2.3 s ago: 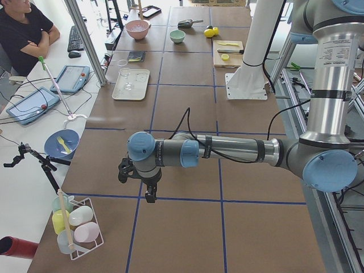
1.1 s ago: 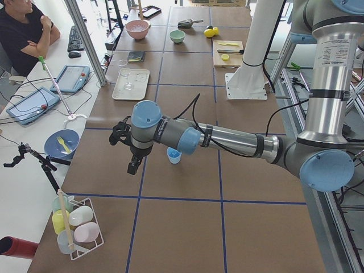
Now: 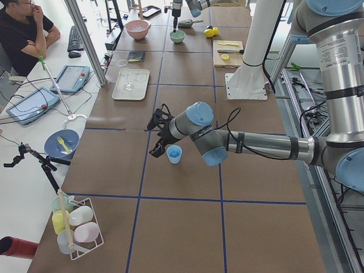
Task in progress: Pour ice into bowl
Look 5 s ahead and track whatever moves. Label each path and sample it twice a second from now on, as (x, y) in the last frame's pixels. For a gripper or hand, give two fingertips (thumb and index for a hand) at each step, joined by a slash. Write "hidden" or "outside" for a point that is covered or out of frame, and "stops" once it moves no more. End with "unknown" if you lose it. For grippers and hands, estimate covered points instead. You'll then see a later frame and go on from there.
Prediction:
green bowl: (177, 36) (177, 36) (177, 36) (177, 36) (174, 36) (173, 41) (176, 54) (179, 66) (180, 71) (180, 76) (180, 81)
left gripper: (153, 156)/(151, 153) (155, 152)/(153, 149) (159, 149)/(156, 146) (163, 147)/(160, 143) (175, 148)/(170, 144) (183, 153)/(179, 146) (182, 158)/(180, 147) (181, 163)/(181, 147) (178, 162)/(178, 147) (175, 162)/(175, 148) (173, 158)/(173, 145)
right gripper: (175, 32)/(175, 30) (176, 34)/(176, 31) (177, 34)/(177, 32) (177, 34)/(177, 32) (175, 33)/(175, 31) (174, 38)/(174, 36) (178, 51)/(178, 49) (181, 63)/(181, 60) (181, 68)/(181, 65) (182, 72)/(182, 70) (182, 78)/(182, 75)
hand on the right: (34, 10)/(32, 5) (34, 10)/(32, 5) (42, 13)/(43, 9) (52, 16)/(54, 14) (53, 17)/(54, 14) (47, 16)/(47, 12) (40, 14)/(40, 9) (35, 14)/(34, 9) (37, 21)/(38, 18) (39, 28)/(42, 26) (41, 33)/(44, 32)

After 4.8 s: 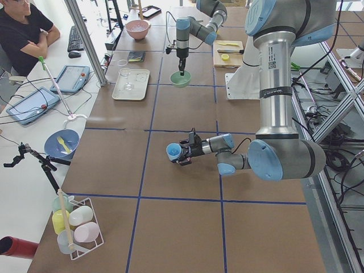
light blue cup: (174, 152) (172, 143) (171, 134) (170, 126) (170, 118) (170, 110) (171, 105) (174, 102) (176, 98) (177, 94) (177, 94)
green bowl: (180, 79) (180, 86) (180, 92) (180, 96) (180, 99) stops
left gripper: (173, 162)/(173, 148) (172, 152)/(172, 139) (170, 143)/(171, 130) (169, 135)/(170, 122) (168, 126)/(170, 114) (167, 115)/(170, 107) (168, 108)/(171, 103) (171, 102)/(174, 99) (173, 96)/(176, 98) (174, 88)/(179, 101) (174, 87)/(179, 101)
right gripper: (182, 76)/(182, 73) (182, 82)/(182, 79) (181, 87)/(181, 85) (179, 89)/(179, 86) (177, 85)/(177, 82) (175, 68)/(175, 65) (174, 60)/(174, 57) stops
hand on the right: (41, 33)/(44, 32) (41, 33)/(45, 32) (42, 32)/(45, 32) (42, 31)/(45, 30) (47, 30)/(50, 30) (64, 28)/(69, 30) (63, 29)/(68, 30) (51, 31)/(55, 31) (42, 32)/(45, 32) stops

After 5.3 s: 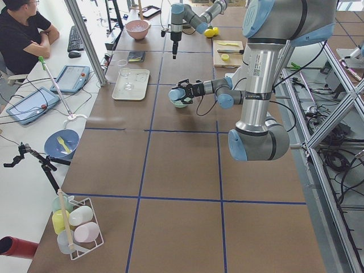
light blue cup: (177, 94) (177, 90) (177, 90) (177, 91) (179, 98) (179, 105) (171, 109) (167, 116) (163, 123) (161, 130) (160, 137)
left gripper: (175, 87)/(179, 101) (174, 83)/(179, 96) (173, 84)/(179, 95) (172, 87)/(180, 95) (174, 98)/(181, 99) (176, 109)/(181, 103) (169, 115)/(173, 107) (166, 122)/(169, 113) (162, 130)/(165, 119) (160, 137)/(162, 126) (159, 145)/(162, 134)
right gripper: (174, 59)/(174, 56) (175, 59)/(175, 56) (175, 60)/(175, 57) (175, 61)/(175, 58) (177, 63)/(177, 60) (179, 66)/(179, 63) (179, 74)/(179, 71) (180, 83)/(180, 80) (181, 92)/(181, 88) stops

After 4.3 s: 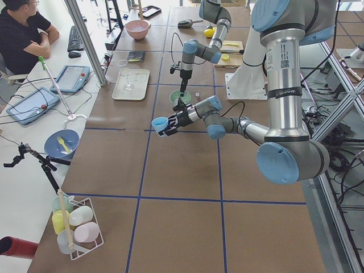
light blue cup: (161, 126) (160, 134) (160, 141) (161, 147) (166, 151) (171, 152) stops
green bowl: (180, 99) (179, 98) (178, 93) (177, 80) (178, 66) (179, 56) (179, 53) (180, 49) (182, 44) (184, 39) (183, 37)
left gripper: (160, 134)/(163, 122) (159, 141)/(162, 130) (159, 149)/(162, 137) (160, 155)/(162, 143) (165, 159)/(167, 146) (170, 160)/(172, 146) (171, 161)/(172, 145) (167, 157)/(168, 142) (156, 149)/(157, 137) (146, 141)/(145, 131) (133, 139)/(132, 133)
right gripper: (181, 96)/(181, 93) (180, 94)/(180, 91) (179, 90)/(179, 87) (178, 77)/(178, 74) (179, 63)/(179, 60) (179, 53)/(179, 50) (178, 50)/(178, 47) (179, 46)/(179, 43) (181, 41)/(181, 38) (183, 36)/(183, 33) (183, 34)/(183, 31)

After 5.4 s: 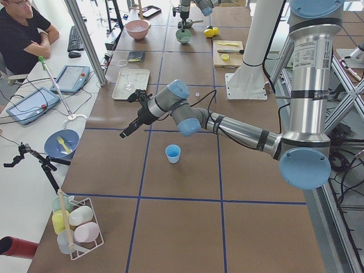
left gripper: (122, 137)/(121, 135) (121, 150)/(120, 147) (121, 162)/(119, 159) (123, 176)/(123, 173) (145, 197)/(146, 193) (147, 198)/(148, 195) stops

